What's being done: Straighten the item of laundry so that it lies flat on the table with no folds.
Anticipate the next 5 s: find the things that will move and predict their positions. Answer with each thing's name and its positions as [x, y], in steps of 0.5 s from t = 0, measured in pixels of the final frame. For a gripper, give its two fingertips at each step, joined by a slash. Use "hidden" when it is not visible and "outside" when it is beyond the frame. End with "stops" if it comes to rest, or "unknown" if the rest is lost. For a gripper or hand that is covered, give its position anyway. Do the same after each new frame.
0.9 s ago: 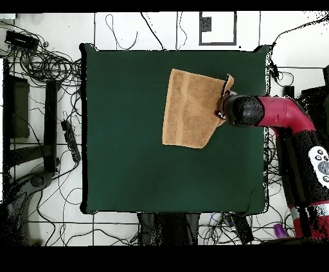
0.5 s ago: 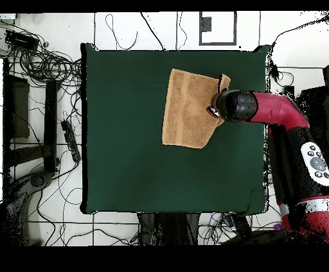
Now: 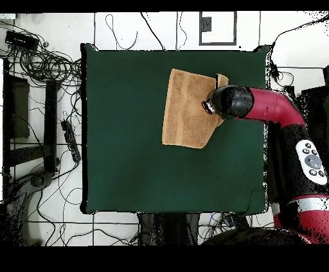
tan towel: [194, 107] [198, 108] [201, 108] stops
gripper: [208, 103]/[217, 97] [215, 104]/[225, 98] [231, 108]/[241, 103] [244, 109]/[256, 104] [249, 112]/[261, 106] [235, 114]/[248, 114] [232, 110]/[242, 117] [233, 109]/[241, 117] [229, 111]/[236, 119] [224, 112]/[230, 120] [222, 117]/[228, 125]

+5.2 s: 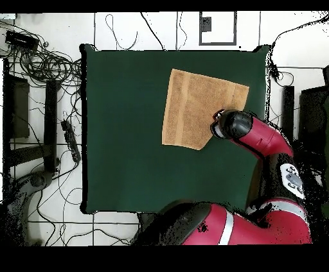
gripper: [222, 119]/[228, 127] [225, 126]/[231, 134] [230, 128]/[235, 136] [232, 126]/[237, 135] [232, 125]/[237, 134] [230, 125]/[235, 133] [227, 126]/[231, 135] [226, 126]/[230, 135] [228, 128]/[228, 129] stops

